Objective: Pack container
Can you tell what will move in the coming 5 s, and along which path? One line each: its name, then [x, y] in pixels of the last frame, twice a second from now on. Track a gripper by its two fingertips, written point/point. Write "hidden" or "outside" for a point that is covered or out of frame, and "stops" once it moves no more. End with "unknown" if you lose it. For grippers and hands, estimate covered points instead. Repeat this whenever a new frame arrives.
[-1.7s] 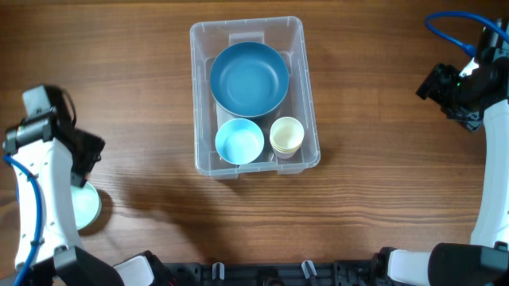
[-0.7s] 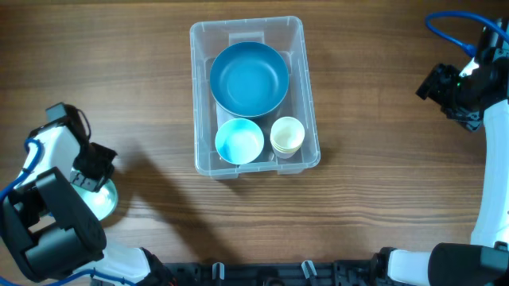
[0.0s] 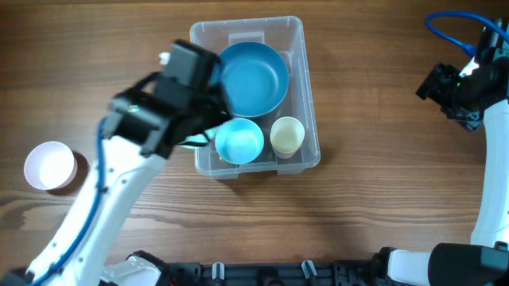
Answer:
mint green bowl: [196, 126] [212, 131] [227, 136] [239, 141] stops
pale pink bowl: [50, 165] [50, 165] [50, 165] [50, 165] [50, 165] [50, 165] [54, 165] [65, 165] [124, 137] [201, 119] [233, 135]
robot's left gripper: [220, 107]/[220, 107] [256, 132]/[258, 132] [199, 120]/[229, 108] [83, 124]/[110, 95] [64, 132]/[90, 101] [52, 155]/[73, 126] [71, 166]/[89, 143] [83, 152]/[83, 152] [131, 110]/[131, 110] [244, 111]/[244, 111] [241, 127]/[263, 124]

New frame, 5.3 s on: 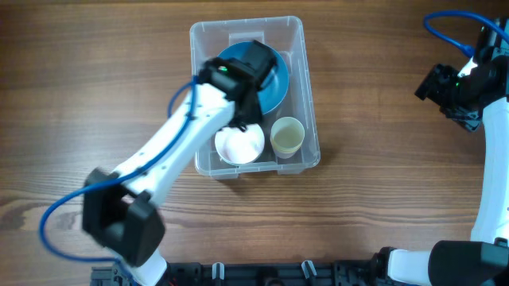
robot's left gripper: [221, 120]/[247, 116] [106, 95]/[137, 77] [100, 102]/[130, 82] [102, 97]/[138, 76] [110, 83]/[149, 66] [102, 101]/[148, 88] [105, 155]/[151, 145] stops
robot's right gripper: [422, 92]/[453, 113] [360, 93]/[391, 101] [319, 121]/[349, 121] [324, 110]/[358, 111] [361, 59]/[403, 67] [398, 79]/[448, 92] [394, 139]/[442, 151] [395, 139]/[443, 151] [381, 161]/[427, 163] [372, 141]/[421, 135] [361, 145]/[405, 141]

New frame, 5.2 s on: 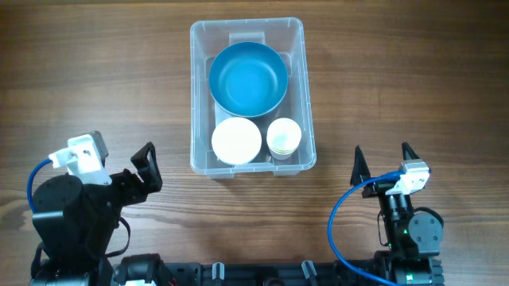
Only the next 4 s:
robot's left gripper: [105, 155]/[151, 145] [105, 155]/[151, 145] [107, 164]/[153, 154] [119, 152]/[166, 155] [136, 148]/[180, 156] [132, 150]/[175, 153] stops

